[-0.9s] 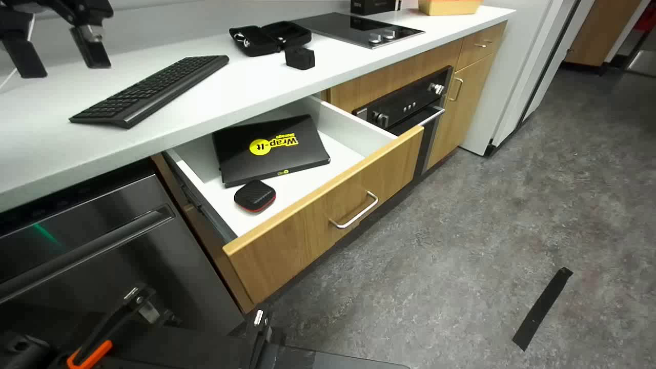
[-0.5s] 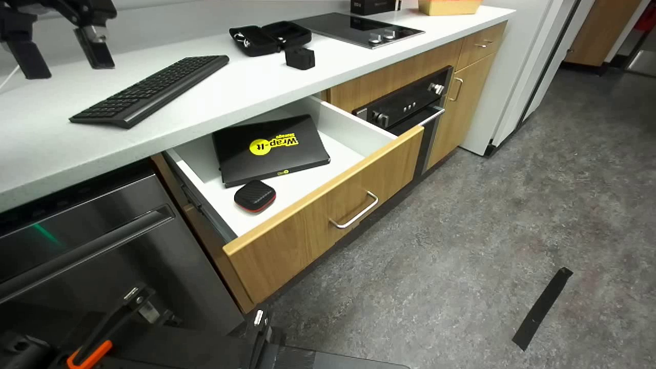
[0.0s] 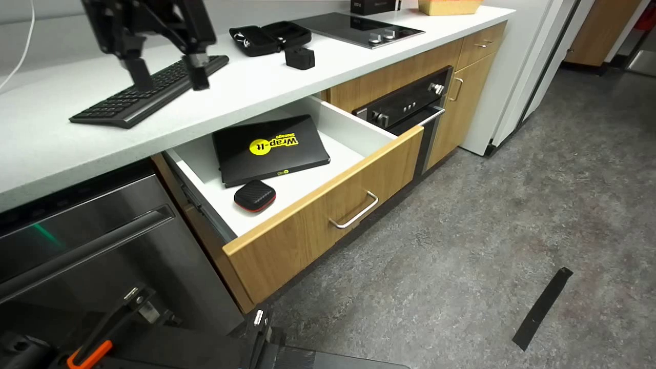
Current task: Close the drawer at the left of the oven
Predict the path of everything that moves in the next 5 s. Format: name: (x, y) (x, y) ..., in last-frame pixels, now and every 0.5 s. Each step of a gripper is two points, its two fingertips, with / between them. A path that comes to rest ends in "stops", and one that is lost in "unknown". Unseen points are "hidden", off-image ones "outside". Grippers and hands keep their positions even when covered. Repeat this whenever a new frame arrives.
wooden drawer with metal handle: (291, 191) (291, 191) (291, 191) (291, 191) (291, 191) (289, 190) (265, 175) (250, 164) (250, 164) (244, 160) (239, 156)
black Wrap-It box: (270, 150) (270, 150) (270, 150) (270, 150) (270, 150) (268, 149) (250, 135) (236, 122) (236, 122) (230, 117) hidden
small black and red case: (254, 196) (254, 196) (254, 196) (254, 196) (254, 196) (253, 195) (234, 176) (219, 162) (219, 162) (214, 156) hidden
black robot gripper: (146, 88)/(201, 87) (311, 137)/(359, 159) (328, 152)/(375, 177) (362, 160)/(410, 187) (408, 189)/(449, 220) (391, 197)/(418, 227) (358, 178)/(383, 203) (341, 165)/(365, 190) (340, 166)/(362, 190) (326, 158)/(346, 182) (310, 149)/(329, 173)

